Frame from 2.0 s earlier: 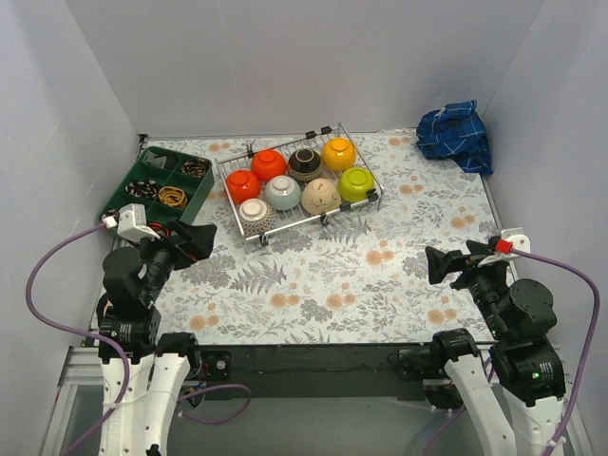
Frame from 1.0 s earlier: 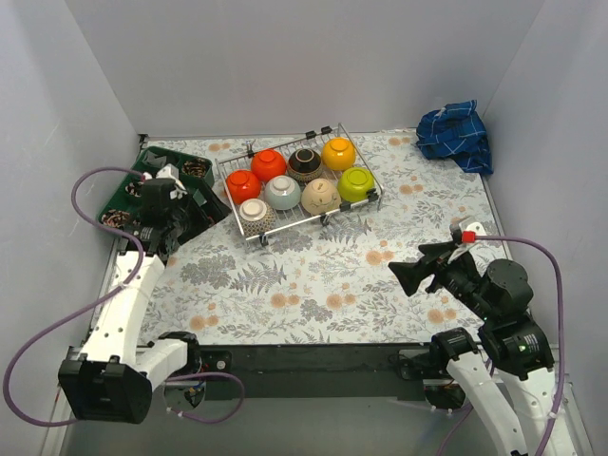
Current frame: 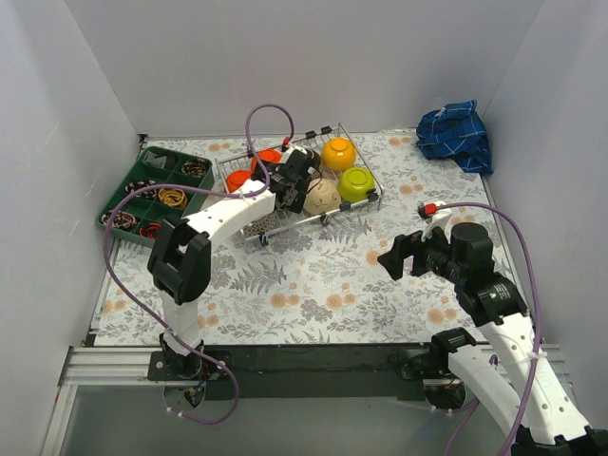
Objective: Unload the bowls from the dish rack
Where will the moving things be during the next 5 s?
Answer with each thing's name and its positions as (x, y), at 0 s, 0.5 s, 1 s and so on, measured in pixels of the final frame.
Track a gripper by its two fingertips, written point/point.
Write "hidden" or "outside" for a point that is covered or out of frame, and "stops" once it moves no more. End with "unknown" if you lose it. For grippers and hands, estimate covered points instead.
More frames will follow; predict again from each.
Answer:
robot's left gripper: (254, 193)/(285, 203) (250, 199)/(279, 212) (248, 204)/(275, 217) (250, 203)/(276, 218) (250, 205)/(276, 220) (255, 208)/(274, 220) (255, 209)/(276, 220) (252, 208)/(279, 222) stops

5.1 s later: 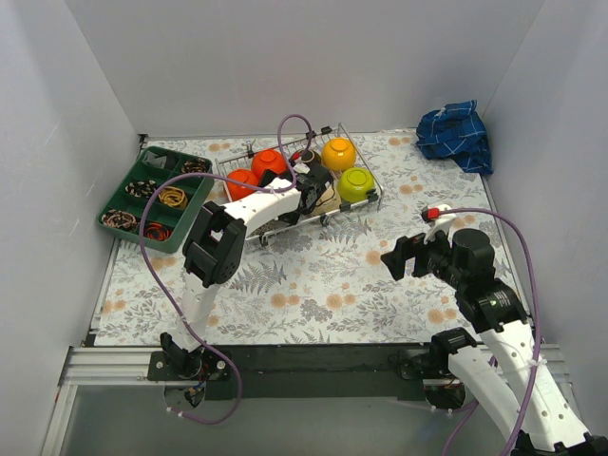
robot's left gripper: (249, 206)/(275, 219) (249, 201)/(275, 215) (250, 201)/(274, 214) (253, 202)/(274, 215) (259, 205)/(279, 217) (263, 204)/(281, 215) (270, 191)/(300, 203) (263, 174)/(294, 186) (263, 173)/(291, 183) (276, 182)/(307, 179) (291, 201)/(314, 180)
robot's right gripper: (382, 255)/(410, 243) (384, 255)/(412, 242) (384, 255)/(413, 243) (384, 255)/(413, 243) (383, 255)/(412, 242) (382, 254)/(410, 242) (377, 258)/(403, 244) (376, 261)/(402, 246) (374, 263)/(398, 247) stops

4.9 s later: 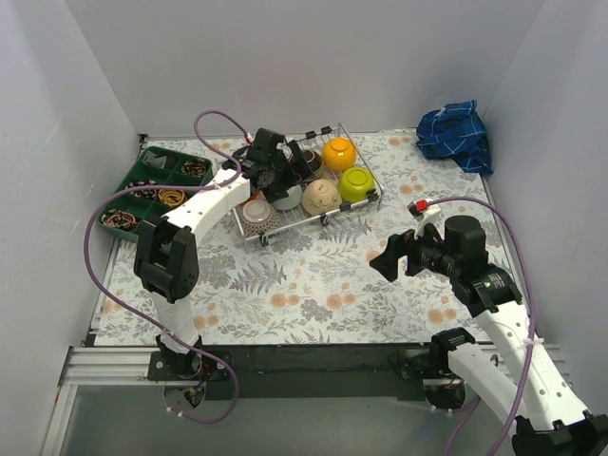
beige bowl: (321, 197) (321, 197) (321, 197) (321, 196) (321, 195) (321, 192) (321, 191) (322, 180) (313, 172) (319, 219) (333, 249)
robot's left gripper: (287, 194)/(314, 177) (296, 205)/(315, 181) (303, 208)/(320, 184) (304, 211)/(321, 186) (306, 206)/(320, 184) (304, 201)/(319, 181) (304, 197)/(320, 181) (304, 183)/(324, 173) (294, 165)/(317, 173) (304, 207)/(322, 230) (323, 236)/(333, 263)
robot's right gripper: (370, 261)/(394, 248) (369, 262)/(392, 249) (368, 265)/(390, 251) (368, 266)/(390, 250) (366, 267)/(387, 252) (364, 269)/(385, 254) (364, 268)/(385, 252) (365, 261)/(386, 244) (364, 237)/(388, 228) (355, 207)/(381, 210) (349, 211)/(374, 219)

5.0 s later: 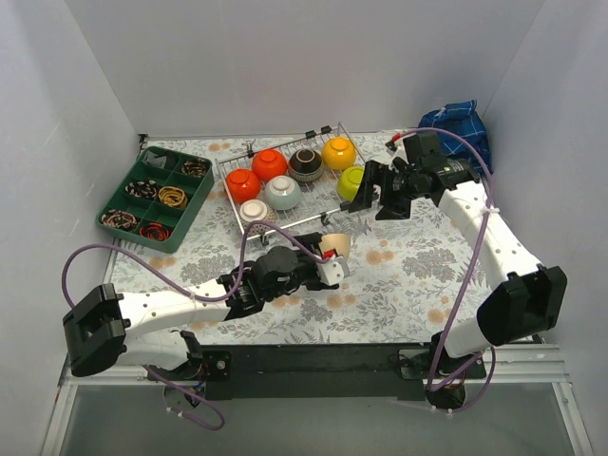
beige bowl: (333, 249) (341, 255) (345, 260) (357, 254) (390, 234) (433, 233) (452, 230) (448, 233) stops
robot's left gripper: (322, 235)/(332, 262) (334, 242)/(339, 268) (343, 248)/(346, 274) (336, 239)/(348, 273) (320, 254)/(346, 280) (279, 241)/(312, 245) (255, 223)/(286, 217) (229, 219)/(261, 208) (222, 225)/(254, 213) (223, 227)/(255, 215) (227, 237)/(258, 226)
robot's right gripper: (350, 209)/(375, 217) (342, 242)/(365, 246) (355, 259)/(355, 259) (366, 247)/(366, 247) (405, 228)/(406, 228) (451, 236)/(451, 236) (470, 236)/(470, 237) (467, 238)/(467, 238) (462, 230)/(466, 232) (440, 193)/(467, 198) (365, 171)/(393, 159)

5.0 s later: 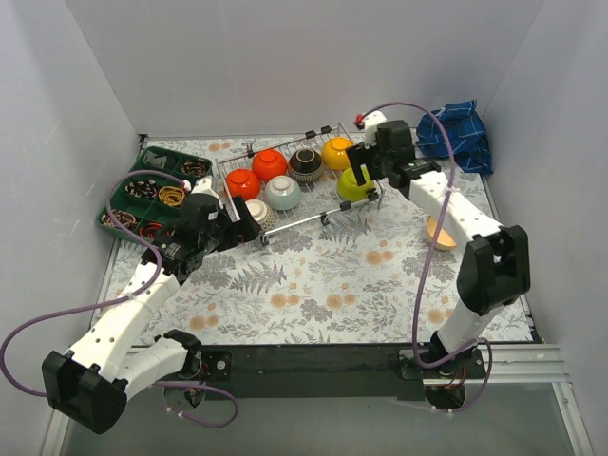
lime green bowl: (356, 184) (356, 184) (356, 184) (353, 183) (348, 181) (342, 180) hidden (335, 180) (355, 196) (376, 220) (348, 228)
robot's left gripper: (228, 237)/(259, 226) (232, 239)/(263, 226) (231, 242)/(261, 229) (228, 247)/(258, 234) (226, 248)/(257, 234) (225, 246)/(255, 232) (225, 243)/(256, 229) (230, 233)/(260, 222) (239, 226)/(268, 220) (247, 228)/(275, 225) (285, 232)/(309, 233)
robot's right gripper: (357, 173)/(384, 160) (343, 192)/(364, 173) (341, 194)/(359, 173) (343, 194)/(360, 171) (340, 193)/(353, 173) (327, 191)/(339, 173) (321, 185)/(335, 168) (314, 180)/(332, 165) (337, 196)/(357, 190) (381, 213)/(395, 219) (355, 220)/(360, 223)

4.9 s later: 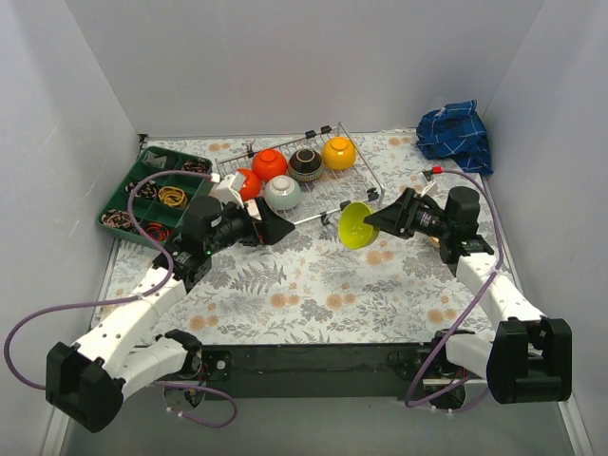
lime green bowl: (358, 225) (331, 233) (323, 238) (306, 239) (315, 239) (324, 241) (354, 228) (382, 232) (394, 239) stops
robot's left gripper: (271, 226)/(295, 226) (297, 231)/(318, 230) (312, 235)/(313, 235) (287, 240)/(289, 240) (299, 236)/(300, 236) (302, 239)/(304, 239) (283, 231)/(317, 234) (245, 208)/(279, 201) (230, 213)/(265, 207) (229, 217)/(263, 212) (249, 186)/(283, 191)
robot's right gripper: (364, 218)/(371, 222) (338, 223)/(340, 225) (333, 226)/(334, 230) (331, 234)/(340, 238) (325, 231)/(342, 229) (337, 240)/(339, 239) (365, 231)/(365, 231) (410, 231)/(410, 231) (409, 251)/(409, 251) (402, 246)/(418, 251) (401, 218)/(428, 223)

